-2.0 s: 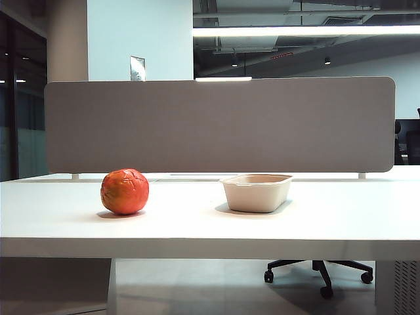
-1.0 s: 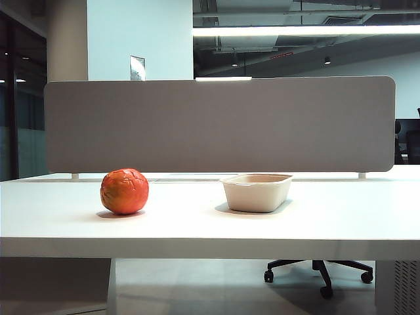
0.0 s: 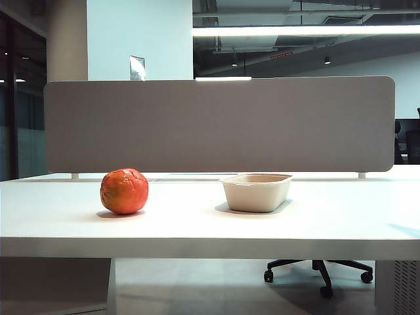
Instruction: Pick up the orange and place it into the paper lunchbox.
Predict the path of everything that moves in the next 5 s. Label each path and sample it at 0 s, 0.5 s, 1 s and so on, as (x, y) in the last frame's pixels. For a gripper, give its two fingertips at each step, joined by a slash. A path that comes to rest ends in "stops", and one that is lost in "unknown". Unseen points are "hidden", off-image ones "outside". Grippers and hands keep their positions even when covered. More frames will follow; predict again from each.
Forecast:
red-orange round fruit: (125, 192) (125, 192) (125, 192) (125, 192) (126, 192) (130, 192) (133, 193) (131, 193) (129, 194) (129, 194) (155, 121)
robot's left gripper: outside (94, 12)/(95, 12) (93, 37)/(93, 37) (85, 68)/(111, 59) (113, 159)/(150, 154) (116, 182)/(153, 178) (115, 186)/(152, 183) (114, 192)/(151, 189) (115, 194)/(152, 191) (118, 193)/(149, 191) (139, 137)/(168, 130)
robot's right gripper: outside outside (325, 15)/(325, 15) (317, 6)/(317, 6) stops

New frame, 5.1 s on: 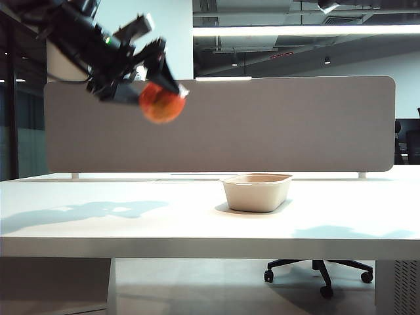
red-orange round fruit: (161, 102) (211, 78) (238, 113) (252, 153) (253, 173) (252, 181) stops
robot's left gripper: (151, 101)/(179, 91) (197, 80)/(225, 67) (231, 121)/(259, 111) (238, 156)/(267, 148) (245, 160)/(275, 153) (246, 124)/(247, 124) (169, 27)/(169, 27) outside (31, 9)/(31, 9) (6, 36)/(6, 36) outside
robot's right gripper: (323, 9)/(323, 10) (334, 16)/(335, 16) (336, 13)/(336, 13) (337, 16)/(338, 16) (337, 16)/(338, 16) (340, 19)/(340, 19) outside outside outside outside outside

